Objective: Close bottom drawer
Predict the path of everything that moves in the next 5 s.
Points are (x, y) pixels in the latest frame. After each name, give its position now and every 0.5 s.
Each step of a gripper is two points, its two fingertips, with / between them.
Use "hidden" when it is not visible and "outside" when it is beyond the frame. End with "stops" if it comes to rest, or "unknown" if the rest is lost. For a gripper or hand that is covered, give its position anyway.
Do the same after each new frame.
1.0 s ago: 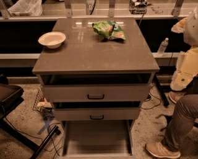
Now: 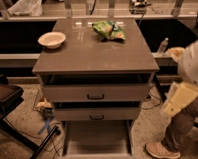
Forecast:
robot gripper with yellow fingers: (166, 53)/(163, 114) (159, 68)/(155, 123) (152, 82)/(147, 133) (147, 96)/(141, 143) (146, 107)/(137, 152) (143, 120)/(134, 157) (137, 134)/(132, 156) (131, 148)/(130, 155) (128, 153)/(129, 155) (128, 157)/(129, 158) outside

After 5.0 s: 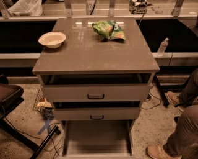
gray drawer with black handle: (97, 141) (97, 141) (97, 141) (97, 141) (97, 141) (97, 136) (97, 131) (97, 125) (97, 119) (97, 115) (97, 115)
robot gripper with yellow fingers: outside outside outside outside outside (111, 155)/(111, 157) (109, 150)/(109, 152) (106, 142)/(106, 144) (102, 134)/(103, 136) (101, 130)/(102, 132) (103, 131)/(103, 133)

